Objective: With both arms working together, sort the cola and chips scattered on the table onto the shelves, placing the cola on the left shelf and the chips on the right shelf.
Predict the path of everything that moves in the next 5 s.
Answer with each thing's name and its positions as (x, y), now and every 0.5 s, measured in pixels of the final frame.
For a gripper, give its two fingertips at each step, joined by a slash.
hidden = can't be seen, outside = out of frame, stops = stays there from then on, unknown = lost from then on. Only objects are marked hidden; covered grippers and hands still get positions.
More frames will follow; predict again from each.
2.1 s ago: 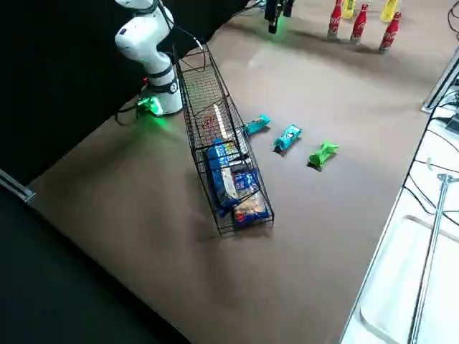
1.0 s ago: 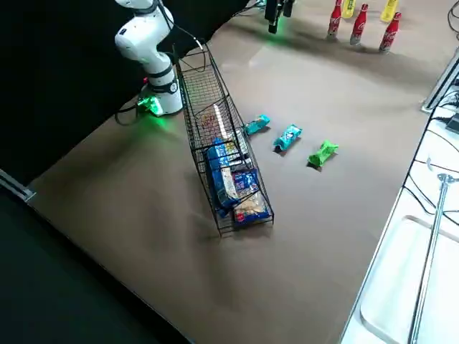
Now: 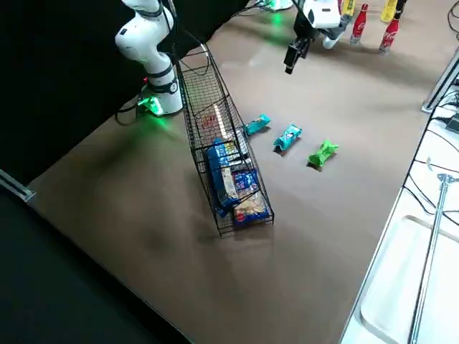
green chip bag: (323, 154) (323, 154) (323, 154) (323, 154) (323, 154) (322, 154) (321, 151) (309, 135) (292, 120) (257, 110) (234, 100)
robot's left gripper: (399, 16)/(401, 11) (399, 18)/(401, 15) (399, 19)/(400, 16) (399, 19)/(400, 17) outside outside outside outside outside outside outside
robot's right gripper: (289, 73)/(302, 58) (301, 97)/(324, 91) (310, 118)/(332, 120) (313, 136)/(333, 140) (315, 145)/(336, 150) (313, 150)/(331, 154) (321, 154)/(326, 155) (317, 141)/(322, 142) (285, 118)/(291, 119) (254, 111)/(260, 112) (237, 96)/(242, 98)

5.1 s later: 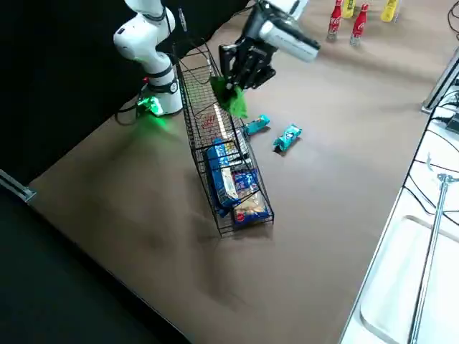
green chip bag: (229, 97) (222, 113) (215, 129) (210, 140) stops
teal chip bag: (288, 138) (288, 138) (288, 138) (288, 138) (288, 138) (288, 138) (288, 138) (288, 138) (288, 138) (287, 138) (286, 127)
robot's left gripper: outside outside (371, 5)/outside (364, 16)/(369, 8) (363, 14)/(366, 8) (362, 11)/(365, 6) (364, 9)/(365, 6) outside outside outside outside
robot's right gripper: (224, 99)/(229, 100) (214, 115)/(218, 116) (211, 121)/(219, 123) (210, 120)/(221, 123) (241, 99)/(250, 100) (267, 88)/(279, 90) (279, 110)/(291, 114) (280, 125)/(292, 131) (284, 129)/(295, 135) (282, 132)/(293, 138) (286, 135)/(289, 137)

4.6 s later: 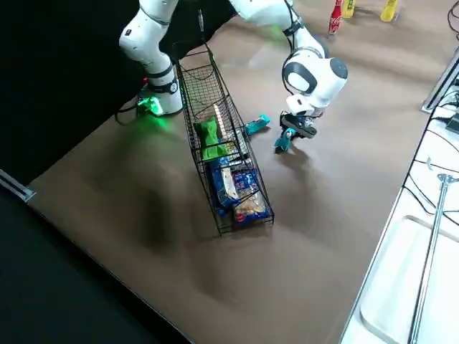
teal chip bag: (287, 138) (286, 124) (282, 108) (259, 78) (237, 62) (220, 83) (216, 91) (213, 99) (210, 105) stops
robot's left gripper: outside outside outside outside outside outside outside outside outside outside (343, 2)/outside
robot's right gripper: (283, 133)/(292, 138) (286, 135)/(289, 137) (281, 99)/(285, 101) (258, 69)/(262, 72) (236, 57)/(240, 59) (219, 82)/(223, 85) (214, 84)/(221, 87) (208, 85)/(218, 90) (228, 63)/(237, 67) (255, 66)/(270, 68) (264, 85)/(283, 91)

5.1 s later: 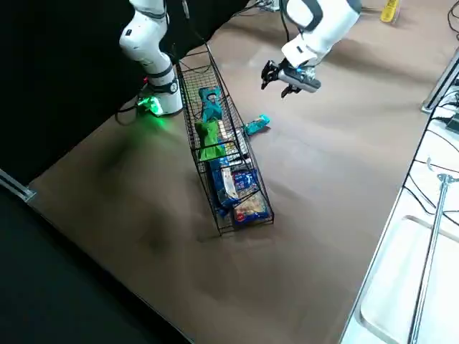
teal chip bag: (257, 125) (257, 124) (256, 124) (257, 122) (259, 114) (261, 104) (252, 79) (243, 53) (234, 39) (222, 55) (212, 70)
red cola bottle: (335, 19) (335, 19) (334, 19) (337, 18) (349, 9) (361, 1) hidden hidden hidden hidden hidden
robot's left gripper: (342, 2)/outside (338, 5)/outside (339, 6)/(342, 1) (338, 6)/(340, 3) (342, 4)/(344, 1) outside outside outside outside outside outside
robot's right gripper: (264, 86)/(283, 93) (251, 105)/(266, 113) (246, 113)/(259, 120) (247, 117)/(259, 123) (252, 122)/(256, 124) (263, 106)/(263, 106) (260, 70)/(260, 70) (248, 49)/(249, 50) (237, 31)/(237, 32) (224, 59)/(225, 59) (215, 66)/(216, 67)

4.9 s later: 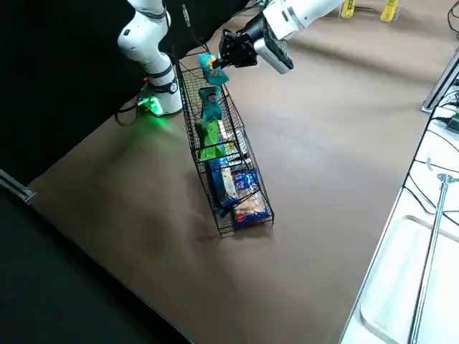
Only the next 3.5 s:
teal chip bag: (212, 70) (211, 72) (209, 75) stops
robot's right gripper: (216, 66)/(217, 67) (210, 62)/(212, 64) (206, 53)/(224, 64) (230, 47)/(255, 52) (264, 58)/(288, 54) (282, 66)/(304, 58) (292, 66)/(308, 54) (301, 65)/(313, 48)

